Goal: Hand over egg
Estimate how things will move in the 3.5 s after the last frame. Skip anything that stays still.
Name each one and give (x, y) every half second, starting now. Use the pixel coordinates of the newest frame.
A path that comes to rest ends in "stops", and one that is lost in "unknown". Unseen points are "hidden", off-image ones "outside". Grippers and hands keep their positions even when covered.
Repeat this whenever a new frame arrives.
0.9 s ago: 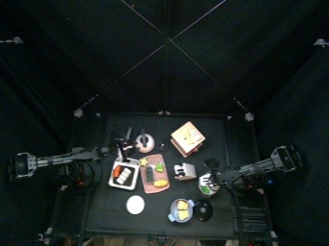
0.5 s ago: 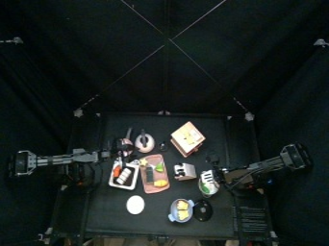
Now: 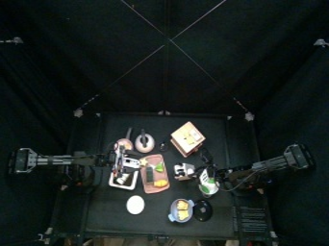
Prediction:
white egg: (191, 171) (181, 163) (174, 160) stops
robot's left gripper: (136, 164) (147, 166) (161, 168) (164, 167) (166, 167) (168, 166) stops
robot's right gripper: (193, 173) (184, 165) (178, 161) stops

